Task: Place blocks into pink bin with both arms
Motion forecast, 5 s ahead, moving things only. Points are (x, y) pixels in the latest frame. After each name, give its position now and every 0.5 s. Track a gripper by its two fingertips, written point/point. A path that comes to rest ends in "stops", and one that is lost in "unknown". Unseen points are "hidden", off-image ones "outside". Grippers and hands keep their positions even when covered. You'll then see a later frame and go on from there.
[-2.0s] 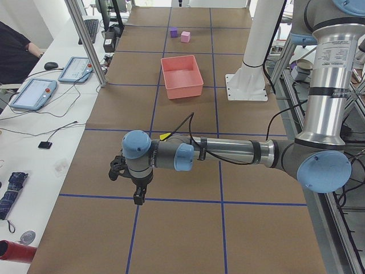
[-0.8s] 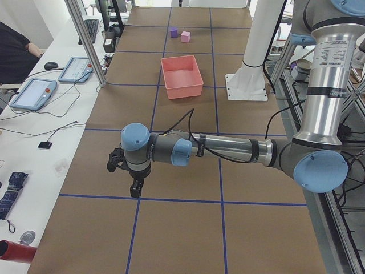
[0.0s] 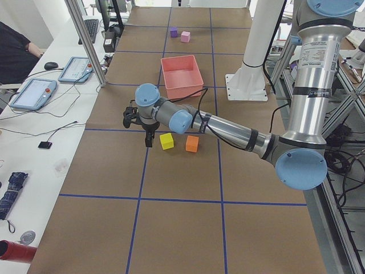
orange block: (192, 144) (192, 144) (192, 144) (192, 144) (192, 144) (192, 144) (192, 144) (190, 138) (186, 125) (180, 106) (174, 82)
robot's left gripper: (151, 145)/(154, 129) (175, 133)/(177, 118) (186, 135)/(188, 122) (189, 139)/(192, 127) (190, 144)/(192, 132) (189, 150)/(191, 138) (190, 150)/(193, 139) (192, 144)/(194, 136) (189, 135)/(190, 125) (178, 110)/(179, 100) (173, 82)/(172, 74)
robot's right gripper: (180, 6)/(180, 2) (179, 6)/(180, 2) (178, 7)/(179, 3) (178, 8)/(179, 3) (178, 8)/(179, 3) (178, 8)/(179, 3) (178, 8)/(179, 3) (177, 8)/(178, 3) (172, 8)/(173, 3) (173, 19)/(175, 15) (179, 28)/(181, 23)

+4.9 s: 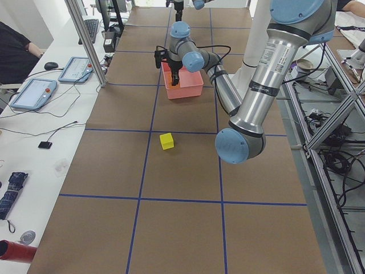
orange block: (174, 83) (173, 71) (173, 66) (173, 62) (175, 69) (177, 77) (179, 83) (179, 83) hidden hidden hidden
pink block: hidden hidden hidden hidden hidden hidden hidden hidden (168, 25) (167, 31) (166, 42)
robot's left gripper: (173, 84)/(172, 75) (173, 74)/(171, 65) (172, 74)/(171, 66) (173, 67)/(171, 59) (178, 64)/(177, 56) (182, 66)/(179, 56) (183, 62)/(180, 51) (181, 68)/(179, 56) (172, 96)/(172, 86) (170, 116)/(171, 105) (168, 125)/(168, 114)
robot's right gripper: (178, 27)/(181, 23) (183, 33)/(185, 28) (185, 36)/(186, 30) (186, 38)/(188, 32) (186, 38)/(188, 32) (186, 38)/(187, 32) (185, 38)/(186, 34) (181, 32)/(182, 29) (174, 26)/(175, 24) (165, 29)/(166, 27) (166, 42)/(167, 39)

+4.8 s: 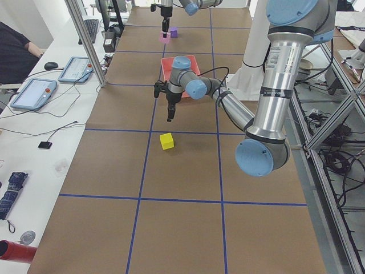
yellow block: (167, 141) (167, 141) (167, 141) (167, 141) (167, 141) (167, 139) (167, 131) (167, 123) (167, 113) (163, 89) (167, 77)
pink block: (165, 38) (169, 48) (171, 54) (173, 59) (171, 67) (169, 73) hidden hidden hidden hidden hidden
robot's left gripper: (169, 121)/(169, 110) (167, 131)/(167, 119) (167, 136)/(166, 125) (166, 142)/(165, 131) (166, 147)/(164, 135) (166, 148)/(164, 137) (167, 145)/(166, 136) (170, 135)/(169, 128) (167, 118)/(166, 110) (164, 94)/(161, 86) (169, 76)/(166, 69)
robot's right gripper: (165, 38)/(166, 36) (169, 49)/(170, 46) (173, 58)/(174, 56) (173, 61)/(174, 58) (173, 62)/(174, 58) (173, 61)/(174, 56) (173, 61)/(174, 56) (168, 53)/(170, 49) (163, 40)/(165, 35) (164, 28)/(164, 22) (166, 23)/(165, 18)

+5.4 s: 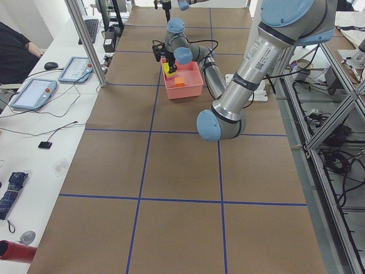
yellow block: (169, 69) (170, 68) (171, 62) (174, 63) (179, 70) stops
purple block: hidden hidden hidden hidden (173, 32) (171, 27) (168, 25) (164, 24) (169, 35) (177, 53) (182, 62)
robot's left gripper: (170, 73)/(168, 66) (171, 72)/(169, 65) (170, 67)/(168, 60) (175, 63)/(172, 57) (179, 65)/(174, 54) (179, 63)/(174, 52) (173, 68)/(171, 57) (165, 91)/(166, 81) (155, 121)/(160, 111) (150, 130)/(156, 120) (149, 130)/(155, 120)
robot's right gripper: (169, 25)/(168, 19) (172, 29)/(171, 24) (176, 32)/(175, 27) (177, 33)/(175, 27) (176, 33)/(175, 28) (174, 30)/(173, 27) (170, 19)/(170, 17) (165, 19)/(166, 18) (170, 36)/(171, 34) (180, 54)/(181, 51) (186, 62)/(187, 60)

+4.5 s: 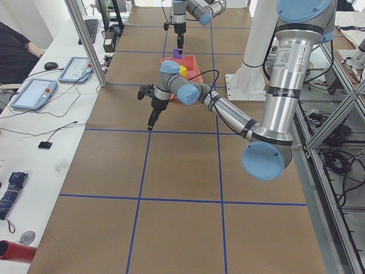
purple block: (177, 54) (182, 63) (186, 72) (189, 77) stops
robot's left gripper: (150, 130)/(155, 120) (149, 130)/(155, 121) (151, 135)/(157, 126) (152, 139)/(157, 129) (154, 141)/(159, 131) (153, 163)/(161, 151) (152, 201)/(162, 183) (156, 213)/(165, 194) (157, 210)/(164, 190) (157, 206)/(164, 186) (155, 203)/(162, 183)
robot's right gripper: (180, 55)/(181, 52) (187, 63)/(187, 60) (188, 63)/(188, 60) (181, 55)/(181, 54) (174, 41)/(174, 37) (175, 25)/(174, 20) (177, 14)/(176, 9) (178, 7)/(179, 2) (180, 1)/outside stops

